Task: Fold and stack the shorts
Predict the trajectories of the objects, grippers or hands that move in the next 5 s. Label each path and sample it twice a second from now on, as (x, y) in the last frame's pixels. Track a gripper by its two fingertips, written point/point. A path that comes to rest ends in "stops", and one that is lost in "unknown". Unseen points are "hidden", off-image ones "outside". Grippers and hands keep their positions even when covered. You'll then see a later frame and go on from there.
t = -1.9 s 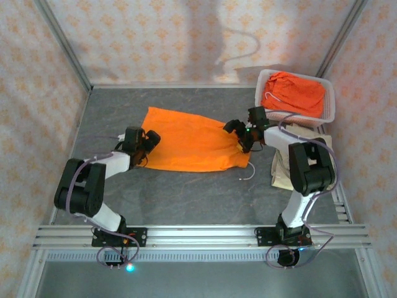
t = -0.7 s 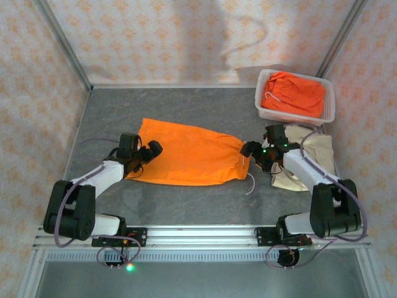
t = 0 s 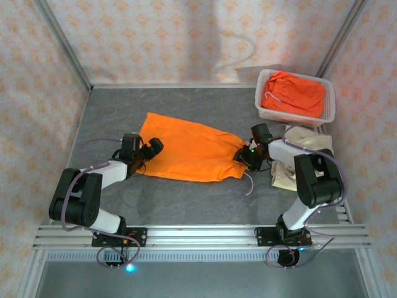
bright orange shorts: (187, 150) (184, 151) (198, 151) (213, 151) (231, 148) (215, 151) (209, 150) (208, 150) (211, 149) (209, 150) (200, 152)
robot's left gripper: (145, 157)/(160, 145) (142, 160)/(157, 148) (137, 156)/(153, 144) (137, 157)/(153, 144) (138, 157)/(153, 144) (138, 156)/(153, 144) (148, 152)/(162, 140) (185, 149)/(197, 142) (193, 154)/(200, 150) (200, 141)/(200, 141) (179, 151)/(179, 151)
robot's right gripper: (235, 161)/(241, 166) (237, 160)/(238, 160) (254, 158)/(255, 158) (269, 148)/(270, 148) (274, 126)/(275, 125) (225, 129)/(228, 128) (200, 127)/(222, 131) (241, 134)/(261, 144) (245, 138)/(265, 147) (246, 138)/(266, 148) (246, 141)/(266, 150)

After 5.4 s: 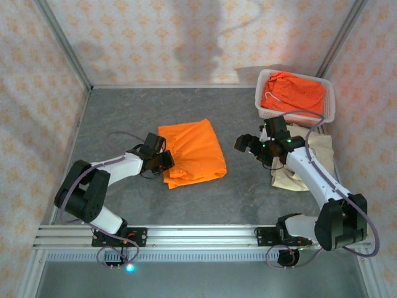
robot's left gripper: (171, 164)/(172, 163) (158, 143)/(175, 135) (174, 145)/(189, 133) (174, 146)/(188, 135) (175, 142)/(189, 133) (174, 168)/(189, 158) (174, 168)/(189, 159) (174, 168)/(189, 159) (174, 167)/(189, 158) (174, 167)/(189, 158) (169, 166)/(184, 157)
robot's right gripper: (238, 147)/(256, 157) (212, 141)/(228, 151) (207, 143)/(219, 157) (208, 153)/(218, 168) (216, 143)/(230, 154) (229, 148)/(248, 156) (213, 148)/(230, 152) (210, 152)/(220, 154) (206, 150)/(215, 153) (204, 151)/(207, 152) (210, 152)/(211, 152)

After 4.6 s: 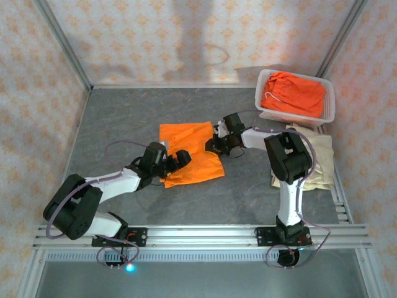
bright orange shorts: (190, 154) (197, 153) (237, 151) (267, 151) (289, 151) (298, 150) stops
robot's left gripper: (174, 167)/(189, 158) (167, 165)/(183, 156) (165, 162)/(182, 154) (165, 163)/(182, 155) (165, 163)/(182, 155) (165, 163)/(182, 155) (165, 163)/(181, 155) (163, 161)/(180, 153) (161, 163)/(179, 156) (159, 165)/(176, 157) (156, 165)/(174, 157)
robot's right gripper: (204, 151)/(206, 151) (214, 150)/(214, 150) (255, 144)/(256, 144) (287, 136)/(287, 136) (304, 128)/(304, 128) (319, 131)/(320, 131) (322, 129)/(349, 132) (289, 102)/(310, 112) (286, 87)/(306, 98) (273, 90)/(291, 98) (268, 103)/(279, 107)

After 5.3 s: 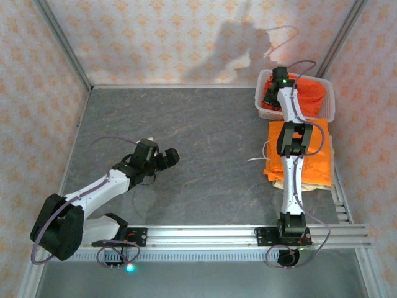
red-orange shorts: (293, 96) (290, 92) (276, 84) (248, 98) (243, 128) (241, 136) (241, 139) (240, 141) (240, 142) (233, 138) (165, 133)
robot's left gripper: (158, 164)/(175, 155) (157, 161)/(175, 153) (156, 161)/(173, 152) (154, 162)/(171, 153) (153, 164)/(170, 155) (155, 166)/(172, 157) (168, 163)/(184, 156) (191, 171)/(204, 167) (205, 169)/(208, 168) (187, 144)/(187, 144) (105, 92)/(105, 92)
robot's right gripper: (273, 104)/(273, 104) (280, 85)/(280, 85) (269, 63)/(269, 63) (239, 78)/(239, 78) (214, 138)/(215, 138) (202, 144)/(220, 140) (219, 145)/(241, 142) (226, 151)/(248, 147) stops

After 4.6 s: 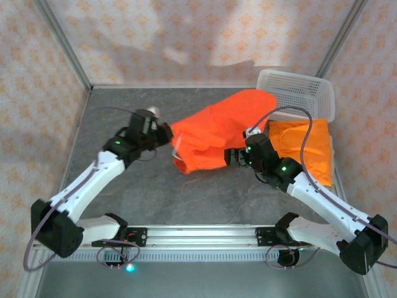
red-orange shorts: (222, 131) (151, 133) (117, 142) (144, 149) (149, 151) (149, 151) (149, 151) (149, 149) (148, 147) (148, 142) (166, 148)
robot's left gripper: (172, 133)/(172, 133) (94, 85)/(94, 85) (131, 89)/(131, 89) (186, 112)/(208, 108) (156, 143)/(174, 138) (156, 175)/(168, 167) (160, 179)/(171, 172) (164, 171)/(171, 168) (166, 168)/(166, 168) (169, 151)/(169, 151) (202, 169)/(212, 169)
robot's right gripper: (229, 151)/(252, 148) (228, 150)/(251, 147) (230, 148)/(253, 146) (236, 150)/(259, 151) (218, 151)/(237, 155) (209, 138)/(220, 146) (208, 136)/(216, 143) (204, 131)/(211, 136) (206, 133)/(210, 136) (208, 128)/(208, 128) (212, 117)/(212, 117)

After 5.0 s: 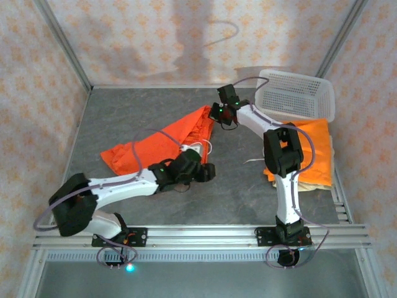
red-orange shorts: (166, 148) (166, 151) (166, 153) (166, 153) (168, 152) (172, 150) (175, 148) (180, 150) (185, 153) stops
robot's left gripper: (203, 170)/(213, 169) (164, 149)/(183, 147) (152, 174)/(165, 175) (150, 178)/(159, 180) (155, 177)/(155, 177) (143, 135)/(143, 135) (142, 81)/(142, 81) (136, 87)/(157, 82) (140, 155)/(159, 146) (145, 153)/(162, 143) (129, 166)/(146, 153)
robot's right gripper: (213, 117)/(213, 117) (215, 120)/(230, 123) (203, 165)/(219, 166) (199, 169)/(213, 169) (200, 168)/(203, 168) (210, 159)/(210, 159) (235, 168)/(235, 168) (242, 175)/(254, 177) (214, 155)/(235, 157) (211, 175)/(232, 179) (211, 167)/(230, 173)

